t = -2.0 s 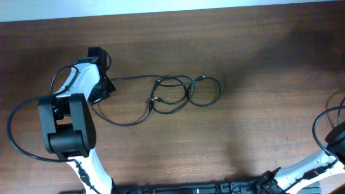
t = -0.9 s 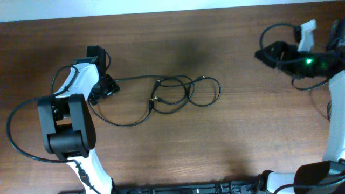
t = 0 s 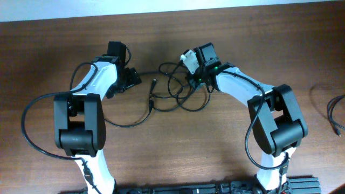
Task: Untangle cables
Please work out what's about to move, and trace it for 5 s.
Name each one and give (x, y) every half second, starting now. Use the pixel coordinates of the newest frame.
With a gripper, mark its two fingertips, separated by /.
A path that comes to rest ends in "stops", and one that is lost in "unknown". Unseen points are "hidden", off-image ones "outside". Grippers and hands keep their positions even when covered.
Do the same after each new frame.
long black cable: (148, 97) (152, 94) (152, 94) (152, 94) (148, 93) (147, 91) (149, 90) (161, 90) (191, 79) (197, 79) (181, 80)
short black cable: (182, 88) (268, 46) (326, 54) hidden hidden (328, 55) stops
robot's left gripper: (114, 94)/(135, 83) (114, 93)/(135, 83) (114, 93)/(135, 83) (114, 91)/(135, 81) (32, 93)/(64, 70) (30, 109)/(63, 86) stops
robot's right gripper: (188, 76)/(191, 73) (289, 7)/(289, 7) (337, 44)/outside (285, 49)/(312, 59) (137, 110)/(155, 100) (153, 100)/(153, 100) (151, 94)/(171, 82) (158, 104)/(158, 104) (238, 55)/(239, 54) (206, 92)/(225, 104) (203, 98)/(203, 98)

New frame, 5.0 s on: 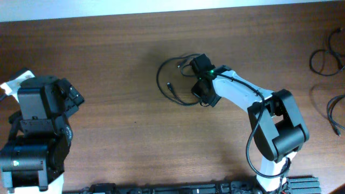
long black cable: (181, 80) (258, 54) (254, 54) stops
robot's left gripper: (30, 110)/(63, 87) (30, 110)/(63, 87) (30, 110)/(63, 87) (30, 110)/(63, 87) (30, 110)/(63, 87) (30, 110)/(63, 87) (30, 110)/(63, 87) (12, 135)/(46, 107) outside outside/(51, 193) (76, 121)/(103, 111)
robot's right gripper: (203, 98)/(203, 98) (297, 40)/(297, 41) (302, 0)/(337, 11) (254, 99)/(284, 100) (253, 108)/(283, 109) (247, 104)/(274, 104) (245, 106)/(274, 103) stops

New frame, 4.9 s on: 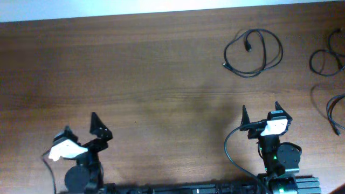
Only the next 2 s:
robot's left gripper: (67, 128)/(92, 114) (92, 114)/(122, 115) (89, 115)/(119, 114) stops

